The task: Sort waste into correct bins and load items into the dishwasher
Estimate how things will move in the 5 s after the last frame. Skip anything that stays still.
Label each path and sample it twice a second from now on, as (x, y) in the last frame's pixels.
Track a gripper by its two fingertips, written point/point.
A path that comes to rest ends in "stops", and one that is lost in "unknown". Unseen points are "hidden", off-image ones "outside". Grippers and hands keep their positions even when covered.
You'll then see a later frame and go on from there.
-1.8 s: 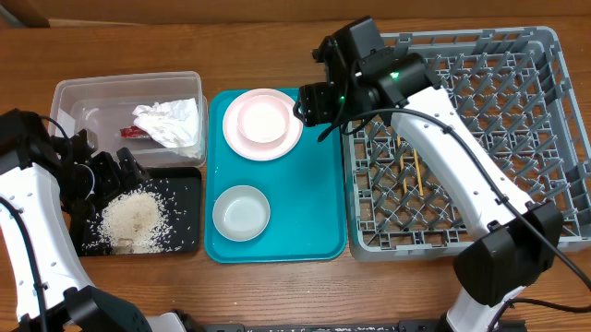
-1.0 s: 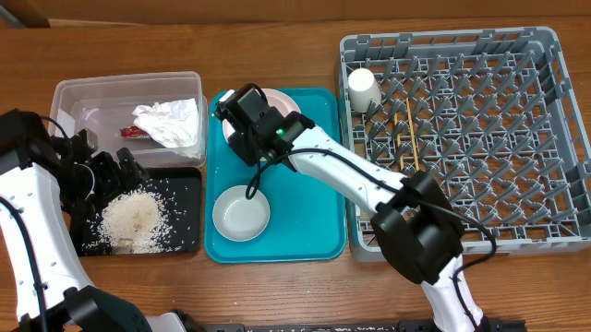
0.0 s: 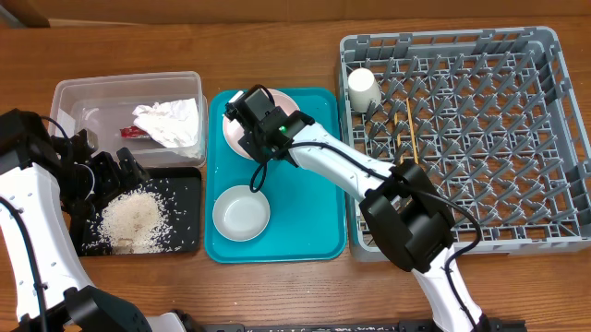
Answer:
small pink bowl: (262, 119) (318, 71) (381, 77) (373, 94) (364, 110) (364, 115) (372, 115) (382, 129) (385, 137) stops
robot's right gripper: (257, 135)/(257, 135) (296, 85)/(296, 85) (400, 75)/(400, 75) (386, 106)/(386, 106) (370, 112)/(370, 112) (371, 111)/(371, 111) (384, 108)/(384, 109) (414, 106)/(415, 112) (414, 113)/(420, 121) (304, 155)/(319, 147) (229, 245)/(235, 224)

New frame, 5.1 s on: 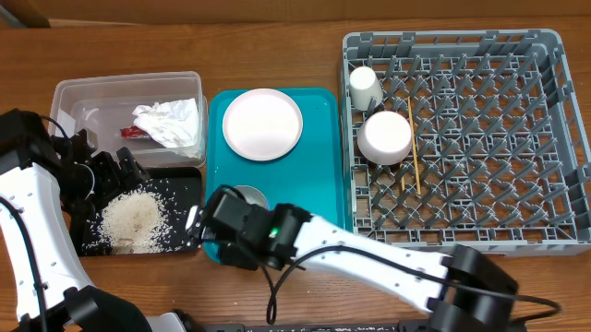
pale grey bowl: (241, 213) (241, 213) (241, 213) (241, 213) (243, 212) (244, 211) (268, 178) (317, 136) (385, 150) (375, 179) (382, 187)
robot's right gripper: (227, 247)/(230, 231) (223, 241)/(224, 236) (226, 242)/(227, 238) (230, 245)/(231, 239) (234, 246)/(235, 237) (238, 243)/(239, 238) (234, 233)/(234, 233) (316, 144)/(316, 144) (393, 144)/(393, 144) (390, 177)/(390, 177) (395, 187)/(395, 187)

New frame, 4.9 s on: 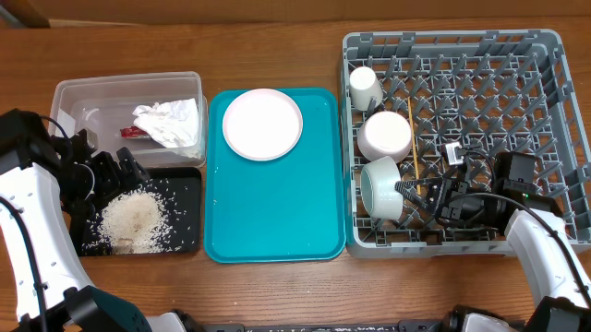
robot's right gripper: (395, 187)/(395, 187) (396, 182)/(396, 182) (397, 177)/(397, 177) (388, 182)/(388, 182) (392, 180)/(393, 182) (419, 171)/(420, 172) (435, 149)/(437, 152) (372, 179)/(375, 178) (382, 192)/(384, 192) (385, 148)/(387, 148) (324, 115)/(338, 110)

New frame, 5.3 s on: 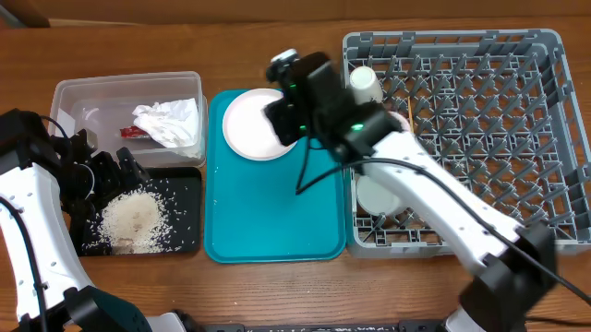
pink plate: (262, 125) (262, 125) (262, 125) (281, 140) stops
robot's right gripper: (264, 114)/(281, 104) (250, 136)/(256, 131) (282, 150)/(287, 147) (311, 154)/(316, 151) (257, 148)/(263, 144) (248, 161)/(254, 157) (251, 167)/(258, 162) (256, 170)/(260, 166) stops

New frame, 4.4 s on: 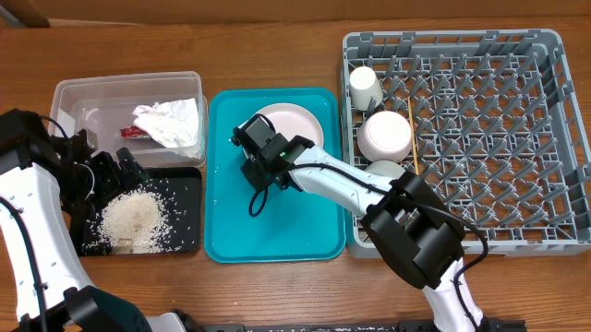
pink plate: (283, 140) (280, 139) (278, 139) (288, 55) (406, 66) (440, 85) (430, 99) stops
robot's right gripper: (255, 170)/(262, 165) (257, 172)/(262, 168) (254, 166)/(254, 166) (276, 54)/(276, 53) (443, 40)/(443, 40) (446, 72)/(446, 72) (445, 68)/(449, 72) (455, 43)/(461, 47) (457, 44)/(512, 51) (465, 50)/(521, 57) (465, 50)/(521, 57)

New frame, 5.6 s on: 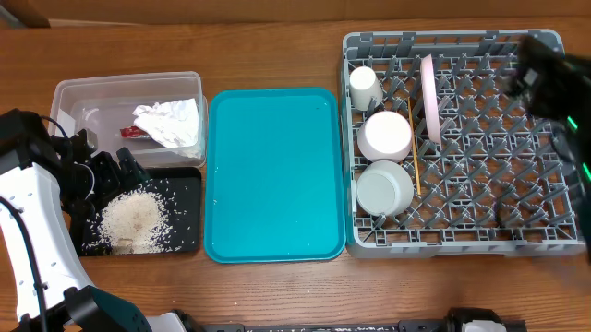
robot's left gripper: (109, 202)/(148, 175) (109, 202)/(148, 175) (109, 202)/(148, 175) (109, 202)/(148, 175) (109, 202)/(148, 175) (109, 202)/(148, 175) (109, 202)/(148, 175) (109, 202)/(148, 175) (129, 187)/(174, 169) (145, 184)/(198, 180) (142, 217)/(199, 216)
robot's right gripper: (531, 41)/outside (546, 146)/outside (473, 165)/(539, 160) (429, 182)/(482, 173) (417, 190)/(465, 183) stops

